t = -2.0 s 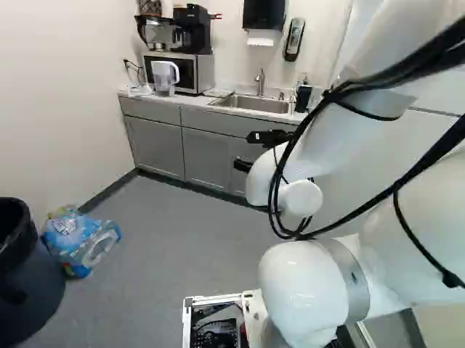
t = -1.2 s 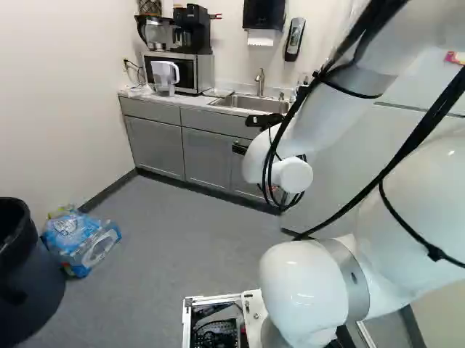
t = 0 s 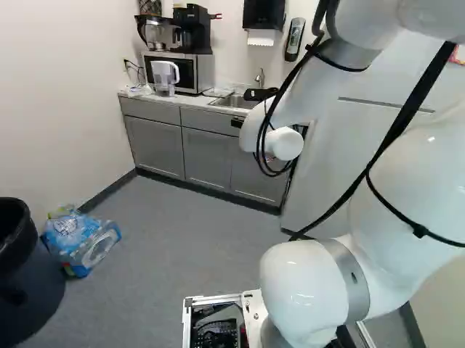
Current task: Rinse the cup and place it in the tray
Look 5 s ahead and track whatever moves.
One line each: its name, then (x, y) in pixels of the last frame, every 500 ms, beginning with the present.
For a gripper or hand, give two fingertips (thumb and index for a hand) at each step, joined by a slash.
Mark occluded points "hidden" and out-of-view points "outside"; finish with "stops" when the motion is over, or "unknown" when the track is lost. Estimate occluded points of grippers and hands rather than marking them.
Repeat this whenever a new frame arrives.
robot gripper: (235, 122)/(273, 130) (235, 116)/(272, 123) (235, 111)/(272, 118) (235, 106)/(272, 112) (235, 101)/(274, 107) (235, 95)/(275, 102) (236, 90)/(277, 96) (236, 84)/(278, 91) (237, 79)/(280, 85) (238, 73)/(281, 79) (238, 68)/(282, 72)

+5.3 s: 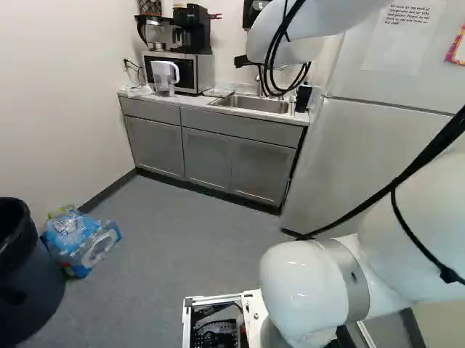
metal faucet handle: (262, 72) (262, 72) (264, 73) (268, 74) (277, 75) (285, 77) (287, 77) (277, 76) (262, 77) (247, 77) (230, 77)
dark plastic cup: (303, 99) (303, 99) (308, 100) (315, 103) (330, 107) (345, 111) (352, 113) (344, 112) (332, 112) (320, 112) (307, 112)

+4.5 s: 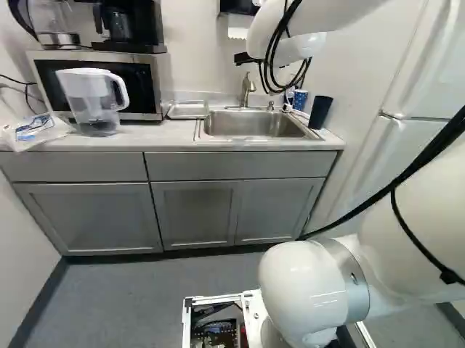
metal faucet handle: (247, 77) (230, 77) (227, 78) (225, 79) stops
dark plastic cup: (320, 112) (307, 112) (308, 114) stops
robot gripper: (238, 62)/(283, 66) (238, 62)/(283, 66) (238, 62)/(283, 66) (238, 62)/(283, 66) (237, 62)/(283, 66) (237, 63)/(281, 66) (236, 64)/(278, 67) (233, 65)/(273, 68) (229, 66)/(266, 69) (226, 73)/(261, 75) (225, 75)/(259, 78)

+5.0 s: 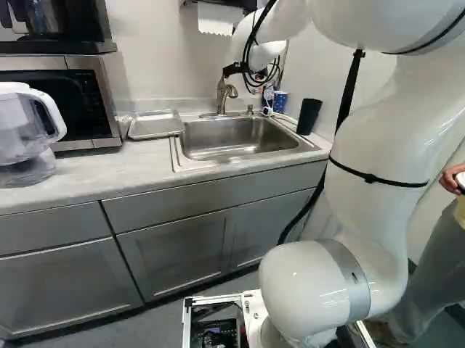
robot gripper: (225, 75)/(259, 78) (225, 75)/(257, 78) (224, 75)/(256, 78) (223, 75)/(254, 78) (223, 73)/(253, 76) (222, 71)/(252, 74) (222, 70)/(252, 73) (220, 70)/(252, 72) (218, 71)/(251, 74) (216, 77)/(250, 79) (217, 88)/(251, 90)
human hand: (456, 186)/(459, 194) (457, 187)/(460, 195) (458, 189)/(461, 197) (460, 191)/(463, 198) (460, 191)/(463, 198) (460, 191)/(463, 199) (460, 192)/(463, 200) (460, 194)/(463, 201) (463, 196)/(464, 203) outside outside

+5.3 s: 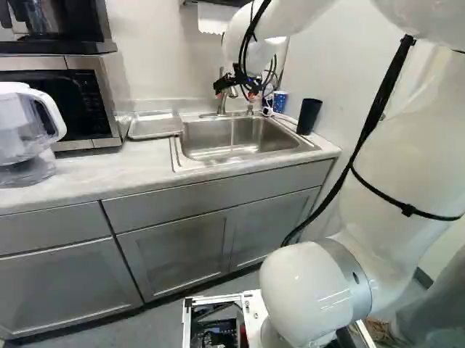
robot gripper: (218, 96)/(252, 97) (221, 107)/(259, 108) (225, 111)/(264, 111) (231, 110)/(269, 111) (243, 111)/(281, 111) (253, 112)/(289, 115) (261, 115)/(295, 121) (269, 116)/(301, 128) (274, 116)/(306, 128) (280, 117)/(311, 129) (283, 116)/(316, 128)

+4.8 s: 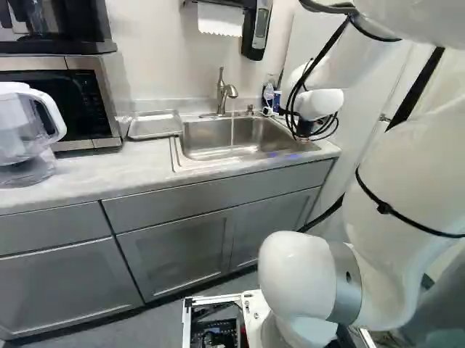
robot gripper: (283, 117)/(315, 129) (285, 116)/(318, 127) (287, 115)/(322, 125) (289, 114)/(326, 124) (291, 113)/(330, 124) (292, 112)/(331, 123) (290, 111)/(329, 121) (289, 110)/(326, 119) (288, 110)/(324, 119) (290, 111)/(322, 119) (296, 113)/(317, 118)

